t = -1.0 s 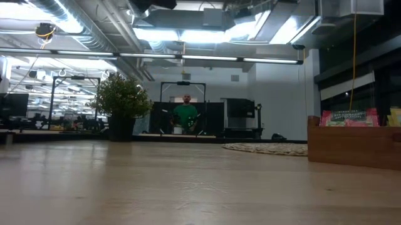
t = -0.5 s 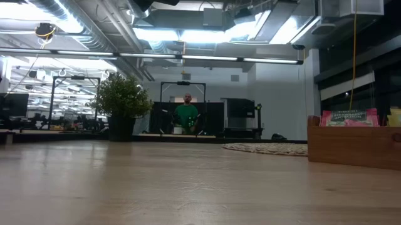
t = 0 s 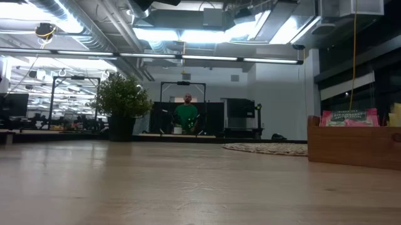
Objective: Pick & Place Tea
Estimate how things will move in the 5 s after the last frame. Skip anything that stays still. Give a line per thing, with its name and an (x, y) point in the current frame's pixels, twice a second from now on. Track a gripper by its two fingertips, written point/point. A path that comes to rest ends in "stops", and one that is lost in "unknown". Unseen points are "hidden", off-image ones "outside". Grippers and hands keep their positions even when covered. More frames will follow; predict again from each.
wooden tea box with tea packets: (357, 143) (357, 143) (357, 143) (359, 143) (367, 144) stops
robot's left gripper: (178, 2)/outside (179, 4)/(178, 1) (179, 4)/(178, 1) (179, 4)/(178, 1) (179, 4)/(178, 1) (182, 0)/outside outside outside outside outside outside

